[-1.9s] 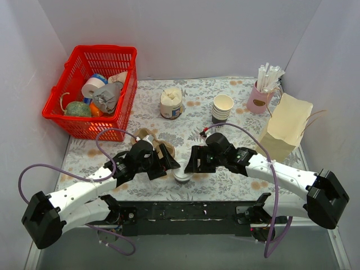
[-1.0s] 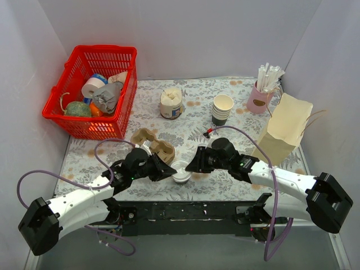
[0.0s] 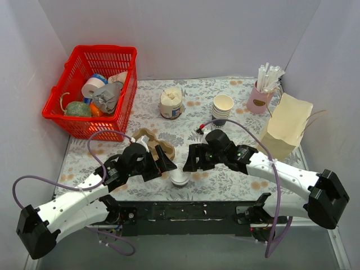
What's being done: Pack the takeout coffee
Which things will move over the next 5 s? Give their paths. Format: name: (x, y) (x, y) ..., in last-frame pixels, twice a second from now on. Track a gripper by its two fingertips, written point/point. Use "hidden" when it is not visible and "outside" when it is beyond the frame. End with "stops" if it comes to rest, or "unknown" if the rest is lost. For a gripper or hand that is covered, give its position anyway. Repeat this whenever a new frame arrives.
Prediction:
robot's left gripper: (161, 174)/(176, 167) (157, 170)/(173, 164) (158, 171)/(173, 165) (160, 172)/(175, 166) (155, 169)/(171, 162) (150, 162)/(164, 153) (150, 159)/(161, 150) (151, 157)/(160, 150) (151, 158)/(159, 151) (153, 156)/(156, 154) (155, 154)/(155, 154)
robot's right gripper: (183, 169)/(194, 167) (199, 129)/(217, 126) (258, 99)/(280, 105) (256, 104)/(277, 107) (244, 110)/(263, 109) (235, 116)/(251, 114) (234, 119)/(251, 116) (234, 119)/(251, 117) (234, 119)/(251, 117) (234, 120)/(251, 118) (232, 125)/(248, 123)

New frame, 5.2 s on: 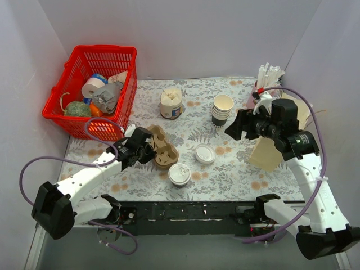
dark coffee cup with white lid: (179, 175) (179, 175) (179, 175) (179, 175) (179, 175) (179, 176) (180, 171) (184, 154) (186, 139) (188, 129) (189, 127)
brown pulp cup carrier: (162, 146) (162, 142) (158, 138) (139, 159) (133, 168) (132, 170) (133, 170) (134, 170) (134, 166) (133, 163) (131, 164)
robot's left gripper: (154, 155)/(155, 155) (156, 153)/(157, 152) (152, 146)/(152, 145) (130, 172)/(131, 171) (125, 184)/(125, 183) (126, 184)/(127, 183) (127, 183)/(127, 183) (127, 182)/(128, 181) (127, 181)/(128, 180) (129, 176)/(129, 175) (127, 176)/(128, 175)
robot's right gripper: (225, 130)/(239, 127) (176, 156)/(186, 147) (178, 146)/(189, 138) (180, 162)/(190, 154) (182, 175)/(192, 169) (182, 175)/(189, 172) (184, 173)/(189, 171) (190, 146)/(193, 146) (194, 132)/(197, 132) (194, 123)/(197, 125) (192, 119)/(200, 122)

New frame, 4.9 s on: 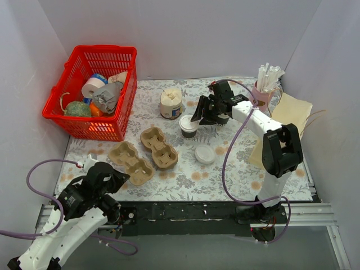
brown pulp cup carrier: (131, 163) (133, 167) (135, 170) stops
white plastic lids: (205, 154) (205, 154) (205, 154) hidden hidden hidden hidden (228, 133) stops
robot's left gripper: (127, 176)/(128, 175) (130, 179)/(131, 178) (123, 187)/(136, 171) (122, 179)/(133, 163) stops
robot's right gripper: (192, 120)/(200, 123) (194, 113)/(205, 115) (201, 137)/(215, 132) (200, 165)/(212, 156) (196, 164)/(207, 154) (202, 160)/(213, 151) (215, 142)/(226, 137) (220, 135)/(232, 131) (225, 112)/(244, 110) (285, 86)/(305, 95) (274, 104)/(290, 113)

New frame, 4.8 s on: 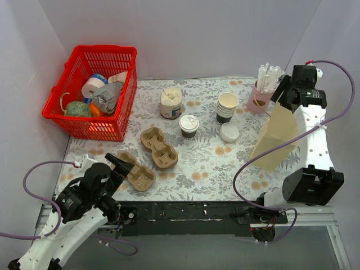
tan paper bag with handles: (281, 134) (282, 139) (282, 140) (273, 109) (246, 99) (225, 102) (218, 123) (216, 140) (216, 145) (218, 152) (217, 151)
robot's right gripper: (277, 100)/(294, 108) (277, 102)/(291, 110) (281, 106)/(281, 106) (283, 82)/(283, 82) (224, 77)/(224, 77) (214, 80)/(214, 80) (196, 122)/(196, 122) (198, 127)/(198, 127) (206, 125)/(206, 125) (202, 135)/(202, 135) (195, 136)/(199, 131)

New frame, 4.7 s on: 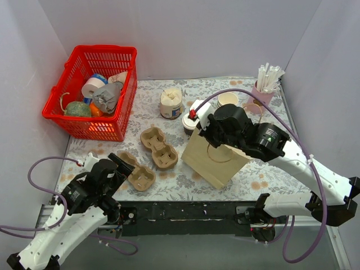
brown pulp cup carrier: (135, 171) (134, 171) (134, 171) (137, 170) (143, 171) (149, 173) (150, 173) (151, 173) (151, 174) (151, 175) (154, 168)
robot's left gripper: (120, 183)/(133, 167) (117, 184)/(131, 168) (121, 188)/(131, 178) (130, 182)/(130, 181) (139, 178)/(139, 178) (144, 181)/(145, 180) (142, 177)/(143, 176) (142, 177)/(143, 177) (143, 179)/(144, 178) (142, 179)/(144, 179) (135, 179)/(148, 177)
robot's right gripper: (202, 132)/(202, 132) (188, 136)/(202, 121) (197, 133)/(213, 117) (194, 139)/(208, 122) (185, 158)/(189, 134) (159, 176)/(157, 153) (149, 181)/(150, 163) (148, 179)/(148, 162) (148, 179)/(147, 164) (148, 177)/(147, 168) (150, 171)/(150, 165)

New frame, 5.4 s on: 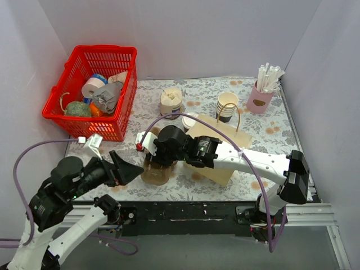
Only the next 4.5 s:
brown pulp cup carrier: (157, 159) (155, 144) (187, 115) (198, 123) (208, 131) (217, 138) (215, 139) hidden hidden hidden
robot's left gripper: (130, 170)/(144, 169) (123, 162)/(132, 164) (149, 144)/(162, 139) (165, 130)/(179, 124) (165, 128)/(180, 124) (172, 129)/(185, 127) (179, 132)/(191, 135) (182, 135)/(194, 138) stops
robot's right gripper: (153, 159)/(155, 152) (152, 138)/(155, 131) (193, 109)/(200, 106) (211, 127)/(218, 128) (222, 133)/(228, 136) (225, 137)/(232, 140) (223, 137)/(230, 141) (219, 144)/(227, 147) (213, 145)/(228, 150) (210, 146)/(218, 147)

